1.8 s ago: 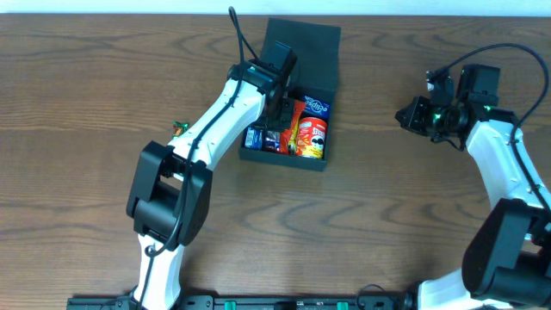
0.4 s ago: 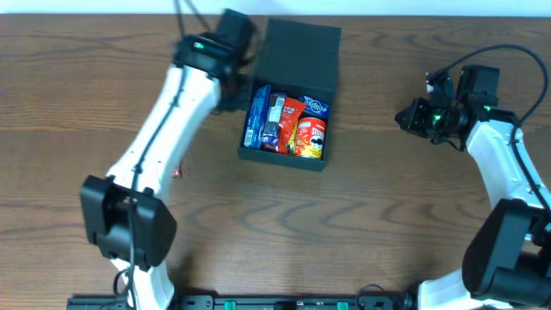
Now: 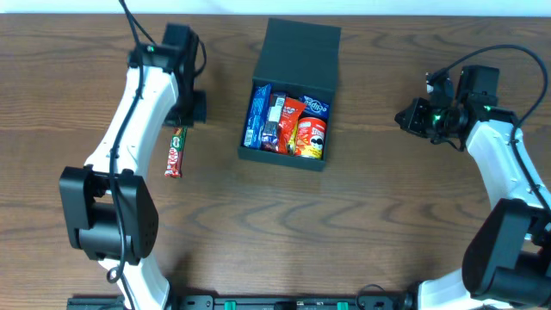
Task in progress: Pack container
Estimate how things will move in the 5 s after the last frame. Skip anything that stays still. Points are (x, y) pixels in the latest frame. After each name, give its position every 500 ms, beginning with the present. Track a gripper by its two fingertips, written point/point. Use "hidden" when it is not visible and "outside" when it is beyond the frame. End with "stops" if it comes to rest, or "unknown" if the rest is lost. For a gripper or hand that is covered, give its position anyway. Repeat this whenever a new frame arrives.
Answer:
red and green candy bar: (176, 150) (176, 150) (177, 150) (177, 150) (177, 150) (179, 127) (261, 107) (293, 109) (296, 119) (298, 126) (298, 126)
robot's left gripper: (185, 122)/(186, 122) (165, 150)/(189, 150) (166, 153)/(188, 153) (170, 155)/(182, 155) (172, 157)/(182, 157) (171, 150)/(178, 149) (269, 105)/(276, 107) (288, 126)/(295, 128) (280, 121)/(306, 128) (278, 68)/(278, 68) (225, 75)/(226, 75)

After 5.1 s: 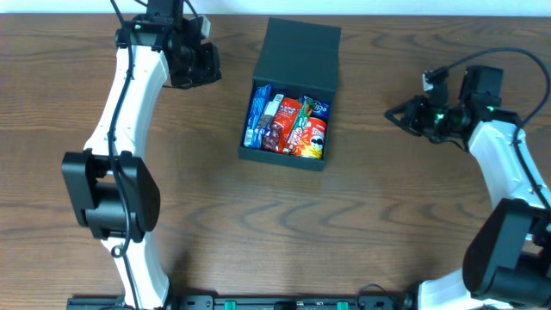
dark green box with hinged lid: (291, 95) (291, 95) (291, 95) (290, 93) (288, 88) (287, 84) (286, 81) (285, 99) (283, 126) stops
robot's left gripper: (220, 74)/(220, 74) (228, 75)/(228, 75) (237, 54)/(237, 53) (238, 54)/(238, 53) (238, 56)/(239, 55) (237, 58)/(237, 58) (254, 48)/(254, 48) (255, 56)/(255, 56) (251, 60)/(251, 60) (255, 52)/(256, 52) (265, 63)/(266, 63)
robot's right gripper: (386, 113)/(386, 113) (347, 91)/(347, 91) (345, 75)/(345, 75) (342, 78)/(342, 78) (335, 74)/(335, 74) (330, 53)/(330, 53) (325, 55)/(325, 55) (323, 52)/(323, 52) (329, 44)/(329, 44) (352, 60)/(352, 60) (397, 56)/(397, 56)

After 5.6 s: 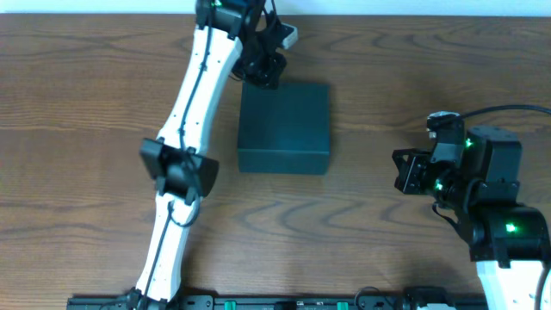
robot's left gripper: (277, 85)/(277, 85) (268, 117)/(269, 118) (280, 125)/(281, 126) (284, 127)/(284, 128) (284, 128)/(284, 128) (283, 128)/(283, 128) (237, 100)/(241, 103) (214, 106)/(252, 126) (201, 115)/(242, 137) (149, 183)/(196, 192) (143, 200)/(186, 199)
robot's right gripper: (394, 153)/(394, 153) (366, 178)/(366, 178) (326, 193)/(326, 193) (316, 174)/(316, 174) (311, 166)/(311, 166) (298, 167)/(298, 167) (363, 130)/(380, 131) (350, 156)/(381, 162) (346, 174)/(378, 185) stops

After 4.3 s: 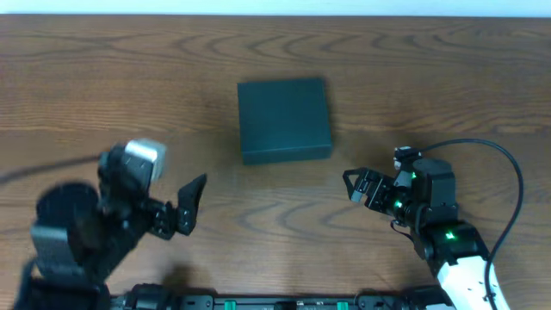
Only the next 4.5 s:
robot's left gripper: (153, 154)/(204, 174) (149, 195)/(193, 200) (134, 206)/(177, 201) (138, 214)/(179, 208) stops
robot's right gripper: (346, 175)/(377, 186) (346, 175)/(377, 186) (346, 175)/(377, 186) (346, 175)/(377, 186) (346, 175)/(377, 186) (368, 179)/(410, 178) (371, 193)/(412, 189) stops

